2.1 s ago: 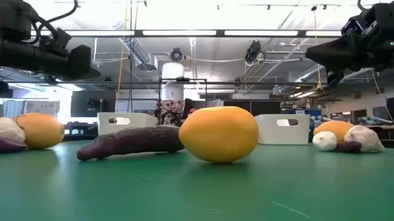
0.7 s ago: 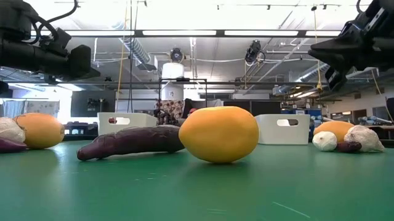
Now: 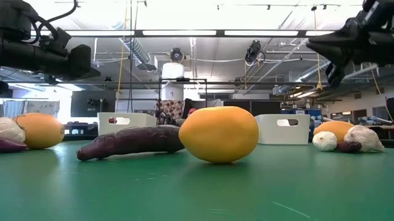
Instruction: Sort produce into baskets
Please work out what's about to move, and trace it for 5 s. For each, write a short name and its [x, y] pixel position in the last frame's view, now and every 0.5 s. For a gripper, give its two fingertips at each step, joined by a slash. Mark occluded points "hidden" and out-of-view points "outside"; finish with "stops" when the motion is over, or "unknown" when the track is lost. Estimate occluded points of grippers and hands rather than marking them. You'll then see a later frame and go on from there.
long purple eggplant: [132, 142] [132, 142] [132, 142] [132, 142] [132, 142] [132, 142] [132, 142] [131, 141] [141, 124] [169, 107] [202, 97]
robot's left gripper: [100, 74]/[100, 74] [100, 65]/[100, 65] [110, 57]/[110, 57] [122, 72]/[123, 72] [140, 95]/[141, 88] [124, 97]/[121, 93] [159, 117]/[158, 107] [168, 148]/[165, 134] [167, 145]/[166, 145] [212, 82]/[216, 80] [214, 80]/[221, 76]
robot's right gripper: [307, 41]/[305, 45] [304, 47]/[304, 50] [295, 56]/[296, 59] [270, 50]/[273, 54] [263, 68]/[266, 74] [269, 83]/[271, 87] [256, 101]/[260, 104] [256, 107]/[261, 112] [254, 100]/[258, 106] [262, 101]/[264, 107] [261, 99]/[263, 105]

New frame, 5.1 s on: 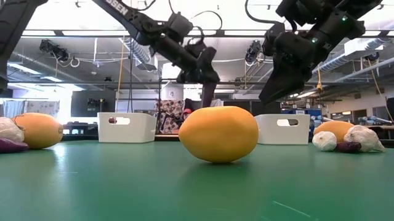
long purple eggplant: [208, 95] [211, 106] hidden hidden hidden hidden hidden hidden hidden hidden hidden
small dark purple eggplant: [348, 147] [348, 147] [348, 147] [348, 147] [348, 147] [348, 147] [357, 146] [365, 146] [372, 146] [374, 145] [301, 101]
large pinkish garlic bulb: [363, 139] [363, 139] [363, 139] [363, 139] [363, 139] [363, 139] [378, 139] hidden hidden hidden hidden
robot's left gripper: [213, 85]/[220, 82] [215, 95]/[222, 93] [216, 104]/[224, 102] [203, 108]/[215, 105] [197, 95]/[205, 93] [198, 91]/[202, 91] [201, 91]/[205, 91] [203, 89]/[207, 89] [202, 97]/[207, 97] [202, 98]/[207, 98] [228, 74]/[232, 64]
robot's right gripper: [261, 99]/[263, 104] [259, 100]/[262, 104] [260, 101]/[262, 104] [260, 101]/[262, 104] [279, 103]/[282, 107] [335, 117]/[332, 122] [356, 145]/[353, 143] [373, 135]/[371, 132] [381, 146]/[382, 143] [387, 151]/[387, 151] [290, 100]/[290, 100]

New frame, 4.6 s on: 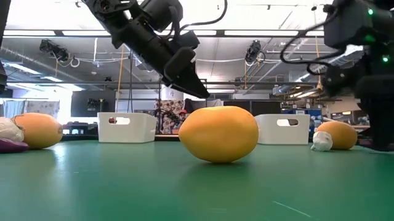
small dark purple eggplant: [373, 144] [283, 90] [258, 64] [249, 54] [249, 54] [230, 69] hidden hidden hidden hidden hidden
robot's left gripper: [203, 97]/[209, 96] [234, 69]/[238, 58] [241, 54]/[242, 46] [244, 48]/[246, 41] [244, 44]/[245, 41] [228, 56]/[230, 55] [203, 90]/[205, 89] [200, 90]/[208, 88] [201, 86]/[208, 85] [214, 80]/[219, 76] [219, 73]/[225, 68]
robot's right gripper: [380, 147]/[380, 147] [275, 89]/[275, 89] [251, 63]/[251, 63] [241, 49]/[241, 49] [243, 52]/[244, 53] [256, 76]/[263, 77] [261, 84]/[269, 85] [263, 88]/[270, 92] [371, 84]/[376, 93] outside outside

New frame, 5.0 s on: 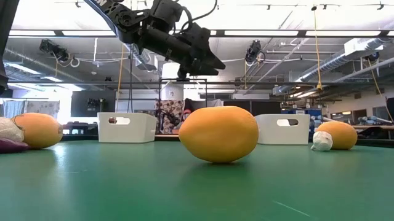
small dark purple eggplant: hidden hidden [287, 34] [262, 43] [241, 34] [237, 34] hidden hidden hidden hidden hidden
robot's left gripper: [219, 73]/[225, 68] [227, 62]/[233, 54] [237, 44]/[239, 33] [239, 39]/[241, 29] [239, 38]/[241, 27] [239, 32]/[240, 28] [206, 96]/[211, 96] [205, 107]/[212, 105] [197, 72]/[201, 67] [100, 94]/[94, 85] [37, 96]/[29, 83]
robot's right gripper: outside outside [326, 39]/[325, 41] [262, 55]/[263, 55] [239, 44]/[241, 44] [234, 43]/[237, 44] [238, 53]/[243, 55] [238, 56]/[244, 57] [247, 72]/[250, 72] [247, 74]/[249, 75] [231, 66]/[234, 65]

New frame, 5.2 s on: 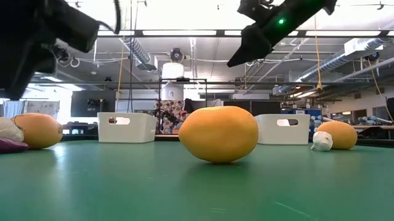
small purple eggplant: [9, 145] [9, 145] [12, 147] [51, 135] [143, 91] [197, 52] [207, 46] hidden hidden hidden hidden
robot's left gripper: [8, 100]/outside outside outside [28, 150]/[23, 152] [159, 84]/[161, 86] [202, 54]/[205, 55] [209, 48]/[212, 49] [174, 73]/[178, 77] [138, 87]/[140, 88] [39, 79]/[22, 71] outside
robot's right gripper: [228, 66]/[231, 64] [222, 63]/[226, 62] [222, 62]/[225, 62] [219, 60]/[221, 61] [218, 40]/[215, 47] [214, 38]/[212, 44] [212, 39]/[211, 41] [216, 66]/[217, 66] [215, 106]/[218, 107] [203, 85]/[208, 91] [197, 73]/[200, 79]

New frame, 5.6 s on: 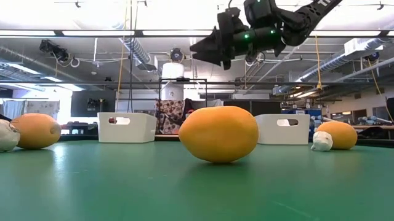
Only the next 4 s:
robot's left gripper: outside outside outside outside outside [96, 16]/[99, 13] outside outside outside
robot's right gripper: [191, 49]/[193, 56] [189, 46]/[191, 54] [189, 48]/[191, 56] [189, 49]/[191, 56] [190, 36]/[189, 48] outside/[193, 9] outside outside outside

